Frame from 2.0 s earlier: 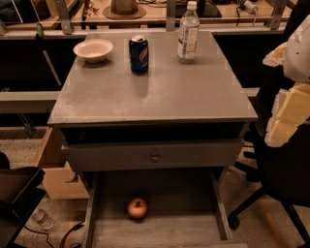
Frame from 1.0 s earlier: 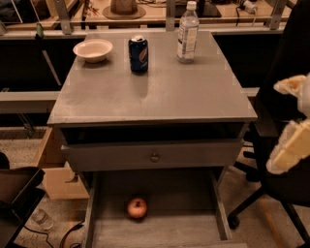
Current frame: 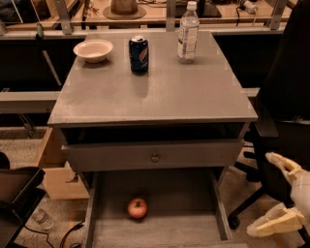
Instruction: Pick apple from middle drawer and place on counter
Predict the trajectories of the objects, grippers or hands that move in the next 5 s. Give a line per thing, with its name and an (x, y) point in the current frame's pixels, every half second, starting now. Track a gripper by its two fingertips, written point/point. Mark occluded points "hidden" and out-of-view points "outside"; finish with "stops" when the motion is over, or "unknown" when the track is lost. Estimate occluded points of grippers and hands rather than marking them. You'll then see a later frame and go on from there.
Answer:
robot gripper with yellow fingers: (267, 155)/(249, 232) (252, 163)/(246, 239) (237, 170)/(243, 246) (231, 170)/(235, 245) (212, 174)/(215, 241) (196, 181)/(198, 239) (183, 185)/(184, 237) (173, 185)/(170, 234) (164, 182)/(159, 229) (156, 183)/(151, 228) (149, 185)/(143, 230)

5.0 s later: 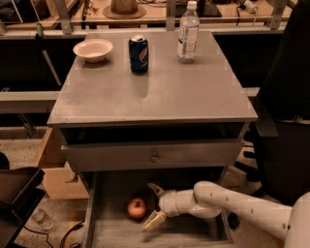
red apple: (137, 208) (137, 208) (137, 208) (136, 209) (140, 210) (146, 213) (153, 216) (167, 205) (174, 186) (176, 171) (174, 165)
robot gripper with yellow fingers: (149, 185)/(143, 230) (143, 188)/(137, 229) (135, 192)/(130, 224) (133, 196)/(128, 221) (135, 199)/(132, 222) (140, 201)/(138, 225) (145, 203)/(145, 228) (160, 192)/(159, 217) (167, 173)/(164, 198) (169, 157)/(165, 182) (168, 151)/(163, 176)

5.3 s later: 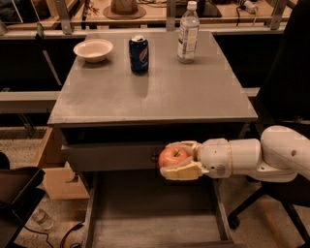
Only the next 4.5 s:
red apple: (173, 161) (187, 142) (205, 117) (213, 92) (211, 72) (205, 81) (202, 85) (201, 86) (201, 89) (201, 92)
robot gripper with yellow fingers: (167, 147)/(162, 172) (182, 127)/(173, 151) (202, 101)/(187, 124) (212, 77)/(194, 97) (212, 59)/(195, 76) (207, 69)/(191, 85) (204, 72)/(189, 88) (203, 72)/(187, 90) (200, 72)/(185, 93) (199, 72)/(184, 95)

